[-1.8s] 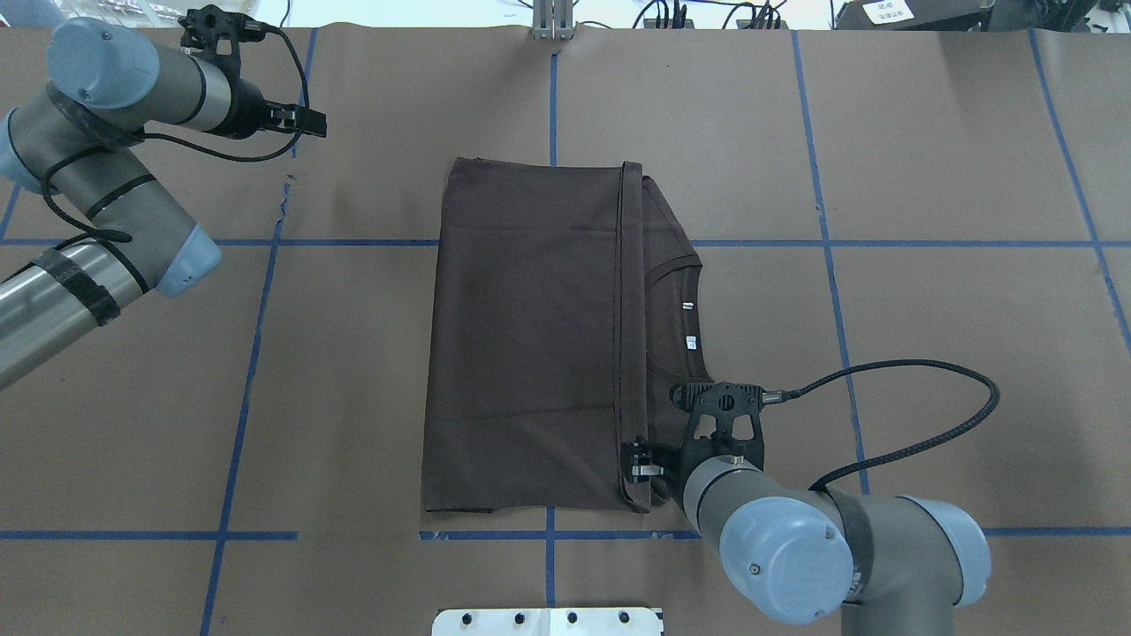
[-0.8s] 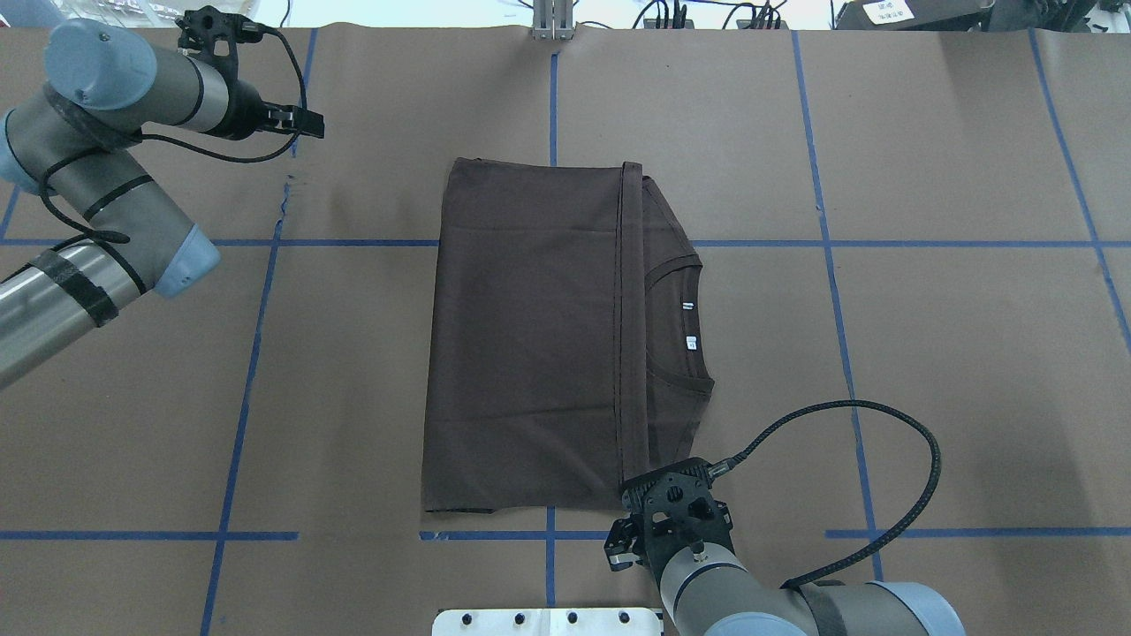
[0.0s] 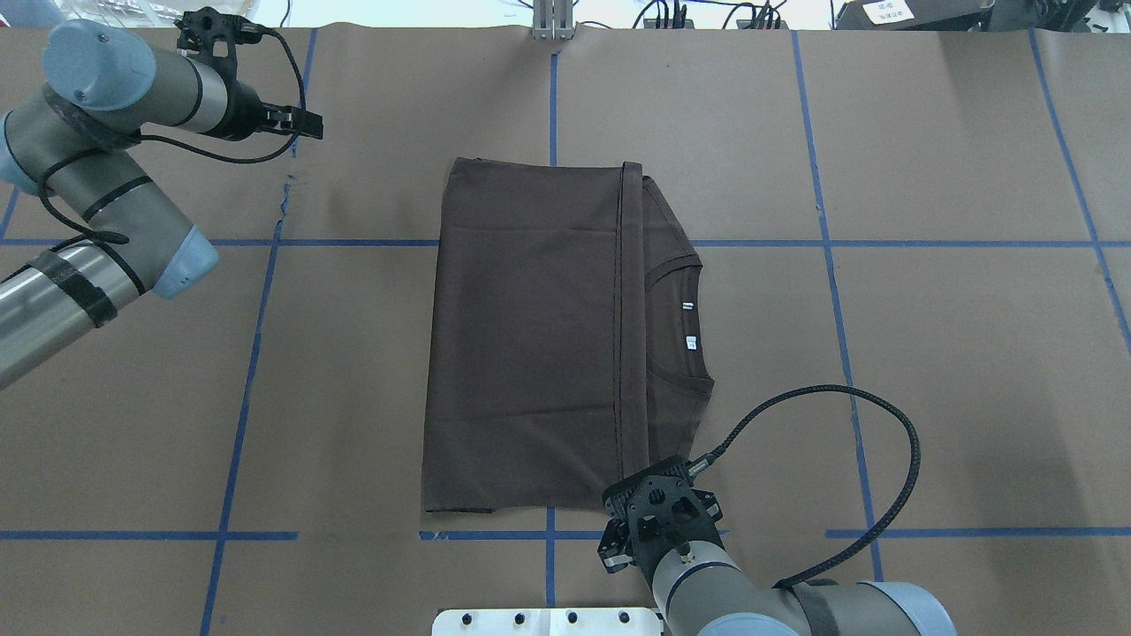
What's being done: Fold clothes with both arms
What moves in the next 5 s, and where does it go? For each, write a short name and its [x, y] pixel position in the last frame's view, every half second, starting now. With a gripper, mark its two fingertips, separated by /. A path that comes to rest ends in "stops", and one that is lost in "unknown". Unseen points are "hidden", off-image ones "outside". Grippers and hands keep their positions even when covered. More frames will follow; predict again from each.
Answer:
robot's left gripper: [266, 126]/[322, 133] [265, 127]/[320, 134] [264, 127]/[320, 134] [266, 128]/[321, 135] [265, 128]/[321, 135] [266, 127]/[322, 134] [269, 131]/[325, 135] [314, 248]/[368, 241] [390, 386]/[430, 368] [430, 455]/[461, 441] [432, 499]/[464, 485]
robot's right gripper: [627, 502]/[648, 492] [628, 501]/[644, 493] [636, 495]/[636, 494] [657, 488]/[657, 488] [683, 500]/[684, 500] [683, 503]/[684, 503] [633, 496]/[686, 494] [636, 436]/[702, 444] [648, 402]/[713, 414] stops

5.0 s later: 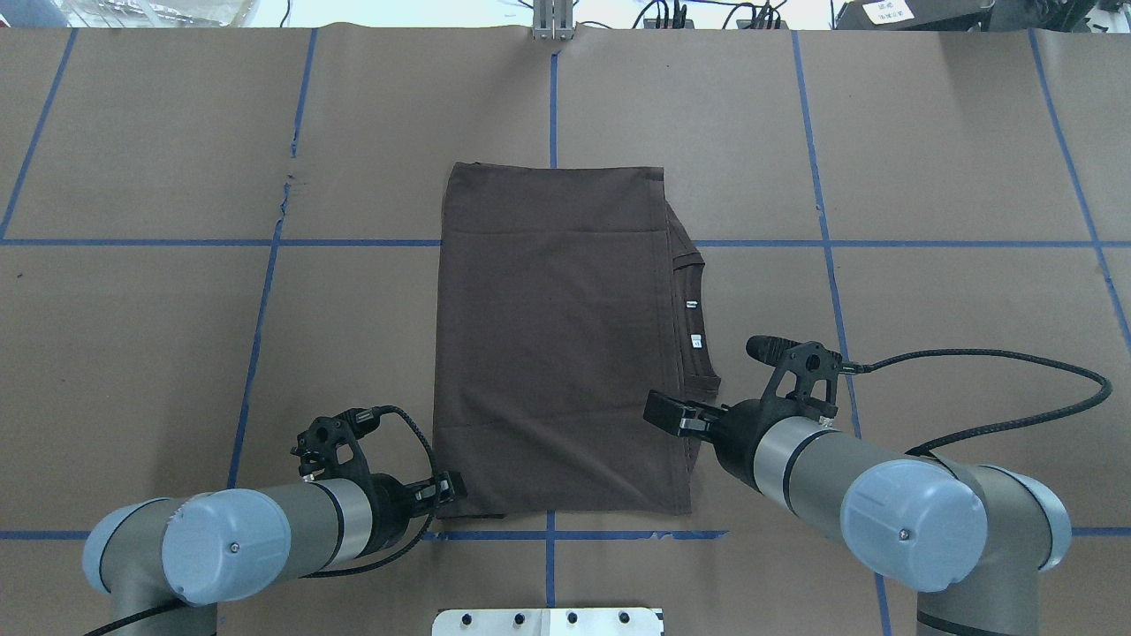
robot's left gripper: [432, 502]/[465, 488] [437, 523]/[470, 509] [441, 525]/[468, 513] [440, 524]/[467, 512] [453, 517]/[455, 515] [461, 513]/[462, 512] [468, 510]/[469, 510] stops
robot's right gripper: [653, 398]/[718, 410] [654, 398]/[718, 411] [653, 399]/[718, 412] [653, 399]/[718, 412] [653, 399]/[718, 412] [640, 398]/[704, 421] [656, 418]/[716, 440] [656, 445]/[709, 464] [653, 463]/[696, 478] [656, 465]/[690, 477] [668, 470]/[671, 471]

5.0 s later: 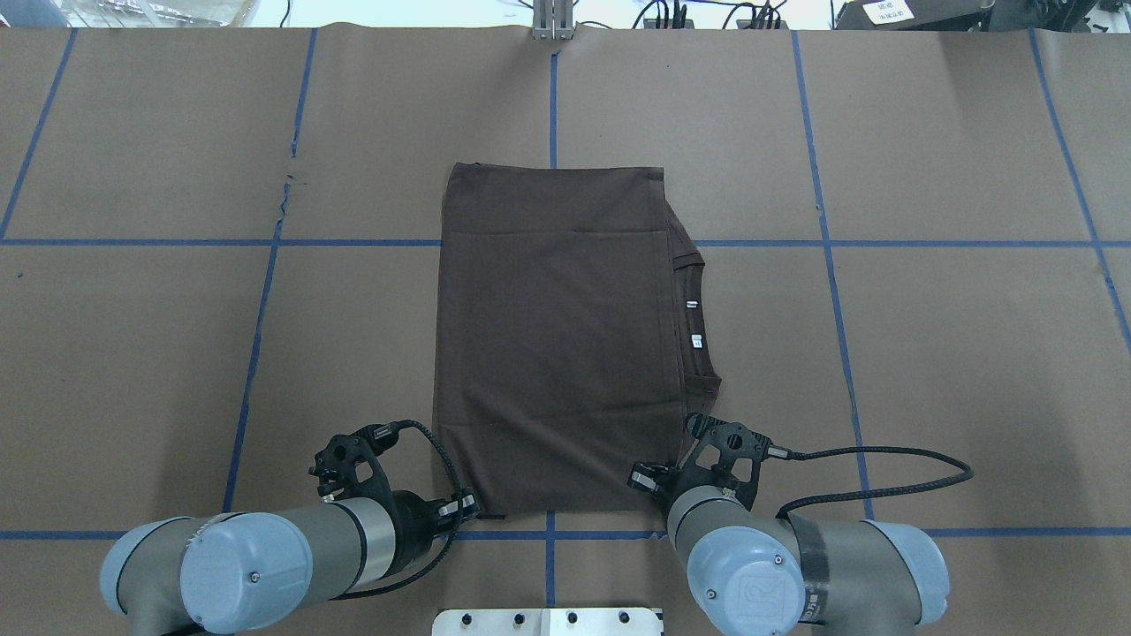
dark brown T-shirt: [565, 341] [566, 352] [558, 402] [551, 378] [555, 362] [555, 353] stops
robot's left gripper: [472, 509]/[473, 509] [469, 512]/[470, 512] [421, 540]/[423, 539] [422, 463]/[423, 462] [423, 354]/[424, 354] [422, 297]/[423, 297] [427, 282]/[428, 282] [416, 281]/[445, 275] [373, 255]/[439, 251] stops
robot's right gripper: [668, 470]/[671, 471] [662, 460]/[664, 461] [691, 474]/[695, 475] [657, 403]/[660, 405] [640, 308]/[643, 309] [636, 282]/[638, 283] [640, 282]/[642, 283] [627, 279]/[648, 287] [565, 282]/[627, 297] [539, 327]/[603, 326] [547, 321]/[609, 316]

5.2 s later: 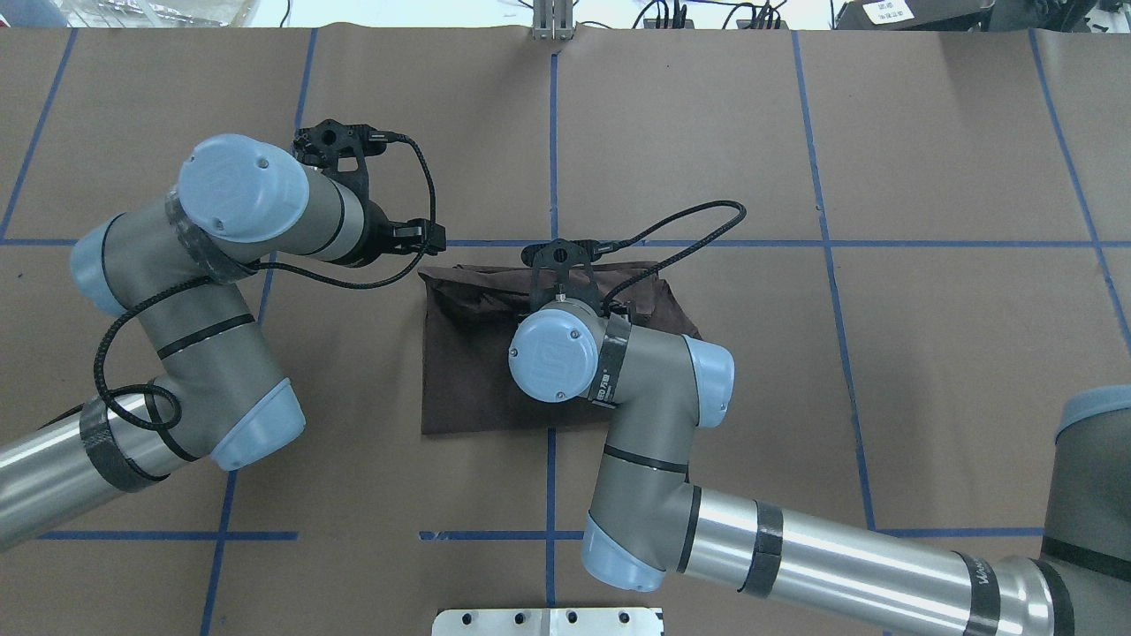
robot's left gripper: [368, 250]/[434, 247] [367, 250]/[434, 247] [374, 257]/[439, 254] [419, 280]/[482, 274] [420, 282]/[481, 276] [388, 249]/[448, 244] [373, 225]/[433, 222] [342, 215]/[407, 219] [148, 204]/[221, 224] outside outside
robot's right gripper: [550, 304]/[612, 299] [572, 230]/[633, 225] [593, 172]/[656, 170] [590, 158]/[656, 158] [594, 159]/[659, 160] [600, 164]/[665, 165] [604, 168]/[668, 169] [667, 170]/[735, 167] [910, 174]/[982, 153] outside outside

